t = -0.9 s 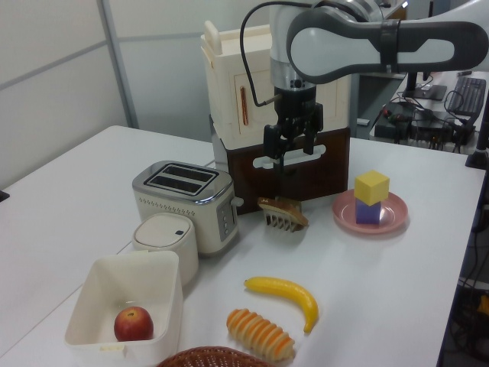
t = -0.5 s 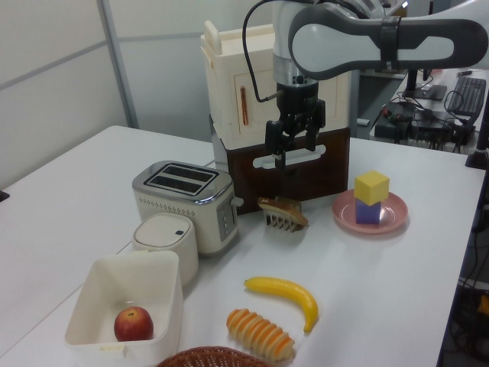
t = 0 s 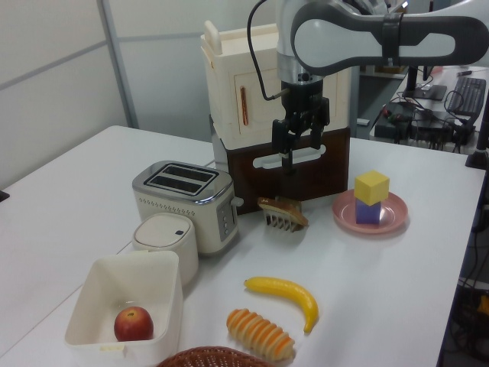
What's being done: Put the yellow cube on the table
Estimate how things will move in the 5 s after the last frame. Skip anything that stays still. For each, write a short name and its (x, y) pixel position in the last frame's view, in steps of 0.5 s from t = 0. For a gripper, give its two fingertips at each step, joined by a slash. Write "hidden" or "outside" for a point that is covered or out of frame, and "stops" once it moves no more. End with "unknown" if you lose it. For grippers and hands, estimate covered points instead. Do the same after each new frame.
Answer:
gripper: (314, 149)/(288, 166) (314, 150)/(289, 167) (319, 152)/(294, 170) (368, 131)/(338, 144) (378, 141)/(347, 150) (373, 157)/(344, 167) (376, 166)/(347, 176) (388, 164)/(359, 173) (387, 170)/(358, 180) (386, 172)/(358, 182) (387, 175)/(358, 186)

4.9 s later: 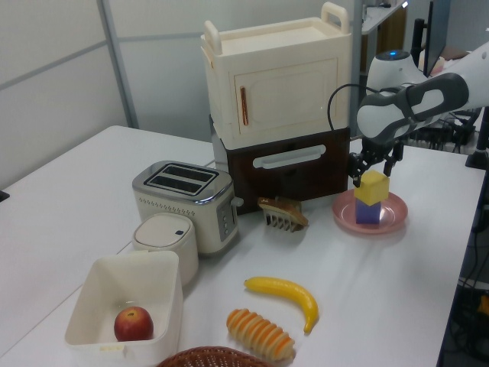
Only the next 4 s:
yellow cube: (371, 187) (371, 187) (371, 187) (363, 176) (325, 197) (297, 218) (289, 225) (284, 240) (283, 246)
gripper: (387, 175)/(358, 185) (385, 179)/(360, 189) (381, 182)/(363, 189) (374, 168)/(356, 176) (335, 185)/(320, 195) (302, 208)/(288, 220) (293, 216)/(280, 229) (297, 208)/(277, 229) (312, 189)/(293, 209)

